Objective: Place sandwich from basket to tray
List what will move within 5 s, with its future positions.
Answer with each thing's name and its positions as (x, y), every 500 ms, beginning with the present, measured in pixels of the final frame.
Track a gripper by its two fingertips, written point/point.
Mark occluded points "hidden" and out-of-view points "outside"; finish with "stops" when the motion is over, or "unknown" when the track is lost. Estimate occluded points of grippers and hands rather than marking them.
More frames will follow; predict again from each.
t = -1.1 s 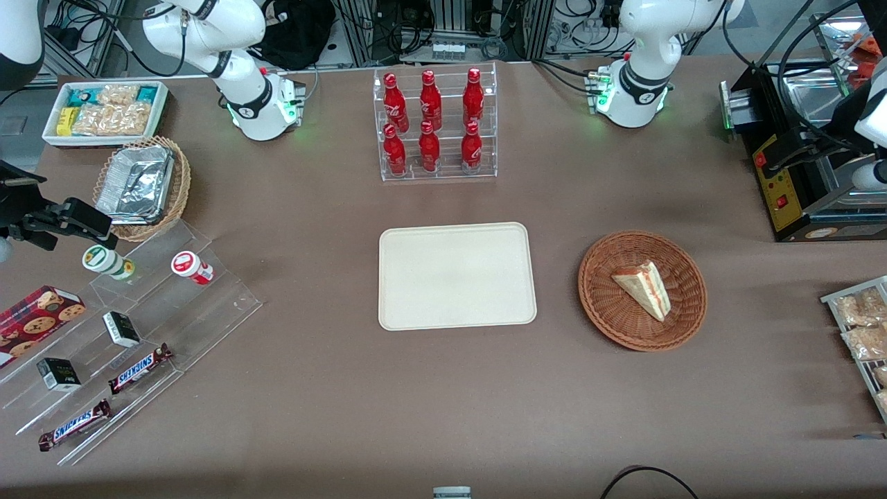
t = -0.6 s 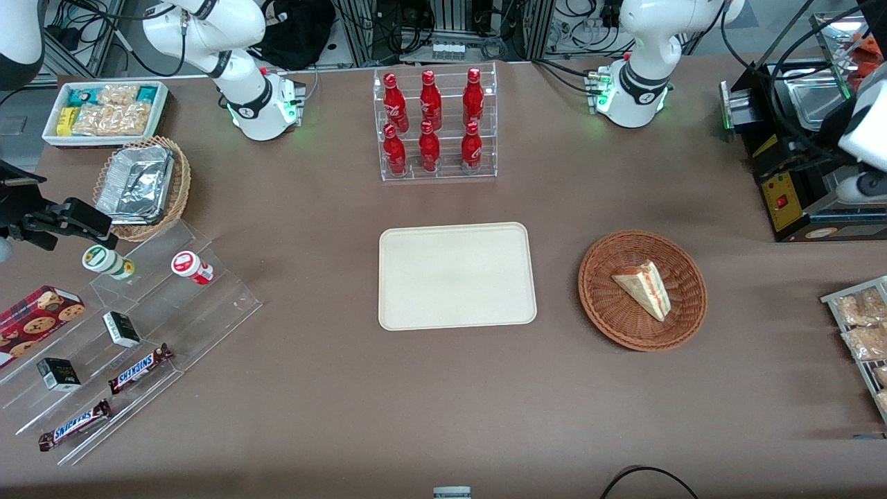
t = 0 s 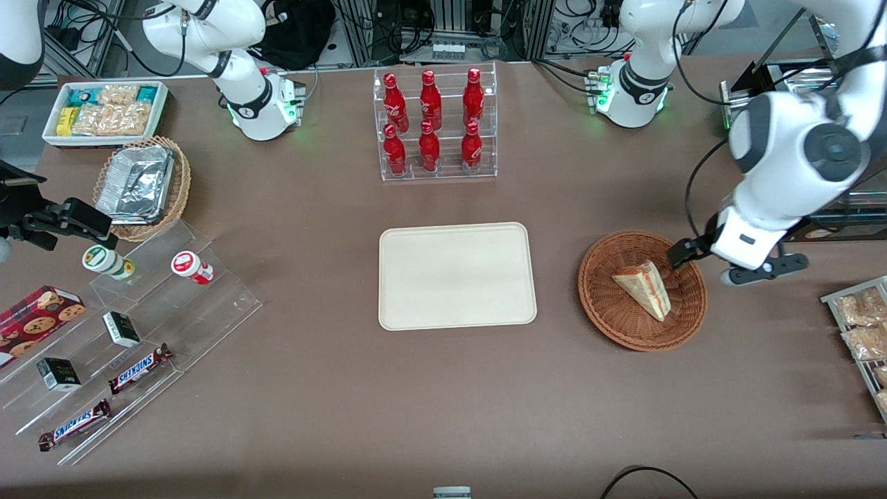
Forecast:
triangular sandwich: (644, 290) (644, 290) (644, 290) (644, 292) (622, 284) (585, 264) (488, 258) (451, 271) stops
gripper: (674, 266)/(716, 255) (645, 274)/(672, 251) (635, 281)/(659, 258) (630, 286)/(644, 272) (642, 279)/(650, 272) (576, 241)/(586, 235) (480, 225)/(487, 224) (445, 247)/(451, 247) (450, 252)/(455, 251) (442, 253)/(462, 251) (429, 250)/(468, 240)

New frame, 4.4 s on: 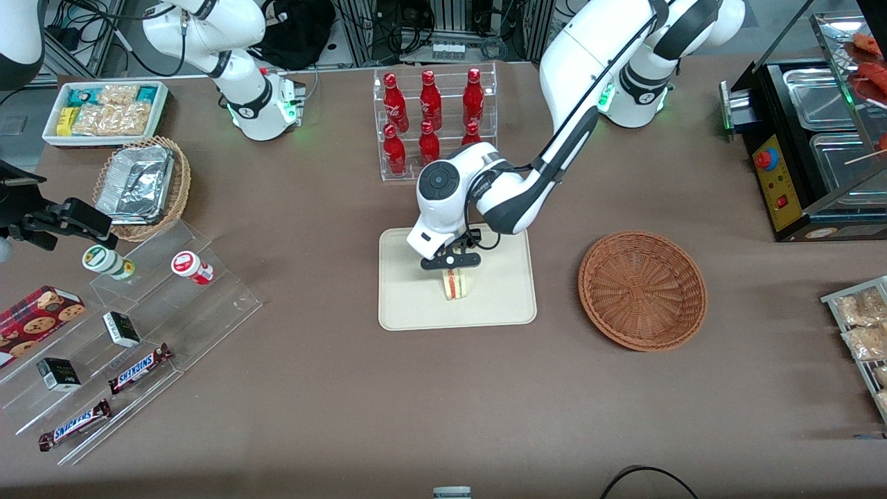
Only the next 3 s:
gripper: (443, 253)/(461, 251) (427, 251)/(466, 243) (498, 229)/(540, 207) (633, 177)/(683, 154) (727, 165)/(784, 149) (727, 179)/(786, 173) (735, 181)/(796, 175)

